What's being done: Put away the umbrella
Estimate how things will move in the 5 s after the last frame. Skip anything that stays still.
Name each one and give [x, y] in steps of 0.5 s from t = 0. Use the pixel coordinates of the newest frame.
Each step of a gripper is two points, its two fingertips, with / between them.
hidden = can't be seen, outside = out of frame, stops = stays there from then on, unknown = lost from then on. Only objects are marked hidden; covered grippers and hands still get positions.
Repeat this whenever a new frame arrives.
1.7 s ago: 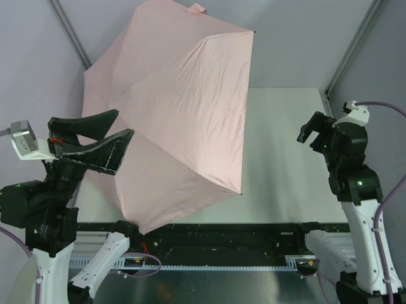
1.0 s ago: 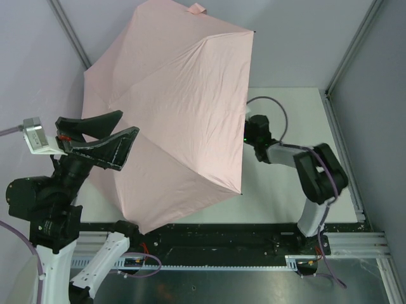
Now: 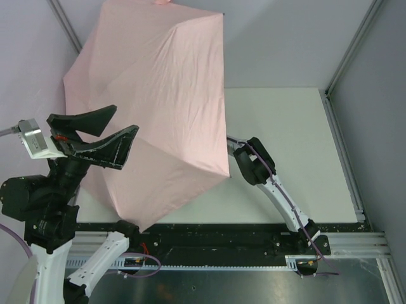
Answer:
pink folding umbrella: [148, 106] [163, 100] [231, 73] [270, 61] [275, 64] [271, 71] [267, 76] [264, 80] [243, 80] [229, 82] [224, 83]
robot's left gripper: [116, 103]/[137, 122] [93, 103]/[113, 125] [41, 129]/[62, 170] [117, 139]/[130, 162] [210, 166]/[220, 172] [227, 174]/[229, 175] [224, 177]/[227, 178] [215, 176]/[224, 179] [219, 156]/[225, 159] [219, 159]/[219, 159] [215, 161]/[215, 161]
robot's right gripper: [162, 123]/[165, 117] [170, 124]/[170, 122] [223, 112]/[224, 112] [233, 130]/[234, 130] [221, 143]/[222, 143] [219, 145]/[220, 146] [245, 111]/[249, 116] [239, 105]/[239, 106] [214, 113]/[214, 113] [207, 108]/[209, 111] [214, 71]/[222, 81]

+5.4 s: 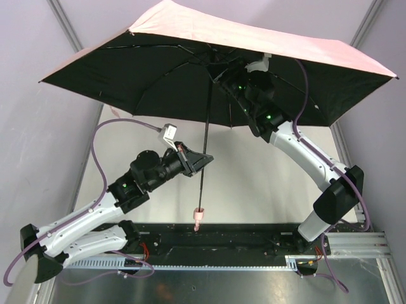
pink folding umbrella: [219, 79] [216, 89] [215, 94] [216, 91] [215, 80] [195, 98] [205, 100] [217, 98] [232, 96] [235, 98] [232, 104]
robot's left gripper: [212, 157]/[212, 157] [208, 155]/[208, 155] [208, 158]/[209, 158] [204, 180]/[213, 182] [215, 178]/[215, 178] [206, 153]/[206, 153] [204, 153]/[211, 155] [211, 157]/[215, 158] [178, 163]/[188, 170] [168, 122]/[179, 114] [176, 104]/[179, 103]
robot's right gripper: [208, 64]/[212, 68] [203, 72]/[205, 73] [209, 87]/[211, 88] [211, 81]/[213, 83] [214, 67]/[216, 69] [191, 118]/[193, 119] [200, 113]/[202, 114] [201, 117]/[203, 117] [223, 108]/[224, 109] [223, 110]/[224, 111] [218, 119]/[219, 119]

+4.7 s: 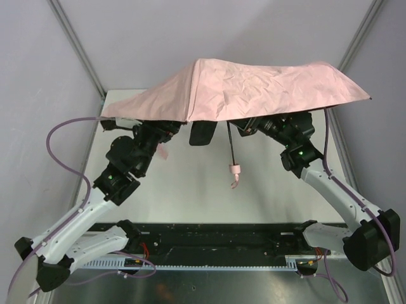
pink folding umbrella: [235, 100] [230, 108] [240, 105] [247, 113] [240, 126] [228, 145] [236, 152] [236, 149] [241, 140] [240, 139] [240, 135]
robot's left gripper: [172, 114]/[182, 105] [193, 108]/[193, 107] [199, 133]/[212, 137] [181, 156]/[184, 176] [200, 119]/[204, 129] [204, 109]/[213, 115] [167, 127]/[178, 146] [172, 141]/[183, 150] [188, 137]/[198, 146] [194, 131]/[203, 135] [183, 137]/[196, 145]
robot's right gripper: [223, 114]/[223, 114] [214, 116]/[215, 116] [213, 115]/[214, 115] [225, 119]/[227, 118] [212, 137]/[213, 135] [207, 160]/[207, 158] [216, 159]/[216, 156] [219, 150]/[219, 147] [220, 140]/[222, 138] [213, 150]/[214, 147] [218, 147]/[218, 145]

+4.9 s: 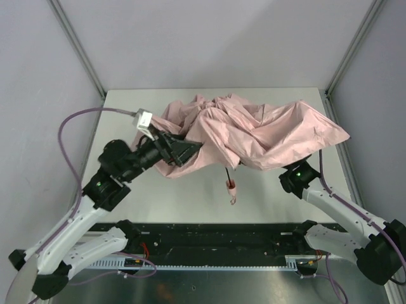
pink folding umbrella: [240, 135] [242, 139] [239, 140] [236, 141] [237, 143] [235, 143] [230, 143] [214, 143] [189, 141] [187, 147] [184, 150]
robot's left gripper: [188, 136]/[201, 142] [164, 135]/[172, 150] [198, 132]/[211, 141] [201, 127]/[217, 133] [185, 135]/[197, 139] [198, 127]/[212, 130] [208, 128]/[210, 131] [185, 131]/[185, 131] [162, 131]/[163, 131] [172, 142]/[172, 142] [181, 149]/[182, 149]
robot's right gripper: [216, 148]/[217, 146] [220, 143]/[221, 140] [219, 142]/[220, 140] [213, 157]/[214, 154] [214, 156]/[215, 153] [212, 164]/[213, 160] [210, 166]/[210, 163] [211, 169]/[218, 158] [243, 163]/[255, 154] [247, 151]/[256, 139] [225, 161]/[227, 155]

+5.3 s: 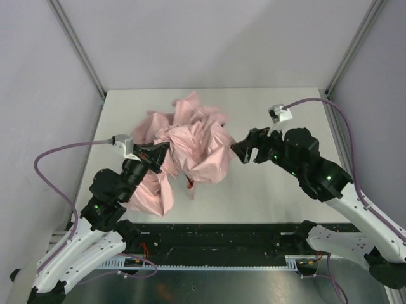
pink folding umbrella: [181, 152] [168, 145] [167, 146] [171, 146] [175, 146] [179, 151] [185, 153] [189, 155] [192, 160] [191, 162] [182, 161]
robot's left gripper: [168, 139]/[168, 139] [152, 129]/[153, 129] [151, 132]/[151, 132] [158, 133]/[158, 133] [162, 133]/[162, 133] [167, 141]/[167, 141] [179, 151]/[179, 151] [184, 157]/[184, 158] [186, 159]/[186, 160] [190, 165]/[191, 166] [194, 173]/[195, 174]
robot's right gripper: [232, 145]/[249, 140] [213, 155]/[226, 147] [196, 152]/[200, 149] [194, 154]/[194, 154] [155, 192]/[157, 188] [228, 214]/[229, 192] [204, 182]/[213, 163] [180, 183]/[190, 164] [219, 187]/[230, 164] [185, 185]/[196, 162] [179, 192]/[182, 165]

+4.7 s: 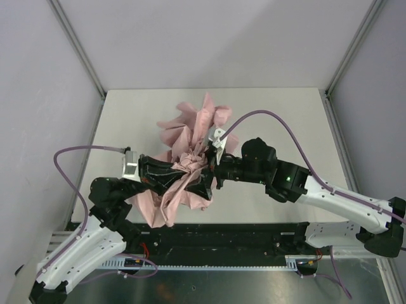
pink folding umbrella: [189, 161] [178, 162] [181, 165] [210, 168] [229, 152] [233, 147] [231, 148] [228, 147] [250, 133] [252, 138] [250, 143]
robot's left gripper: [192, 168]/[192, 169] [196, 177]/[196, 177] [199, 169]/[197, 184] [172, 140]/[181, 163] [172, 155]/[185, 160] [192, 168]/[196, 158] [201, 150]/[201, 150] [213, 147]/[209, 150] [189, 155]/[179, 170] [198, 142]/[201, 159] [227, 145]/[238, 151]
robot's right gripper: [184, 186]/[194, 162] [178, 197]/[175, 171] [185, 188]/[183, 182] [208, 175]/[210, 171] [227, 155]/[230, 151] [233, 152]/[235, 149] [234, 158]/[236, 154] [226, 162]/[226, 158] [249, 139]/[252, 136] [251, 132]/[256, 131] [243, 139]/[246, 138]

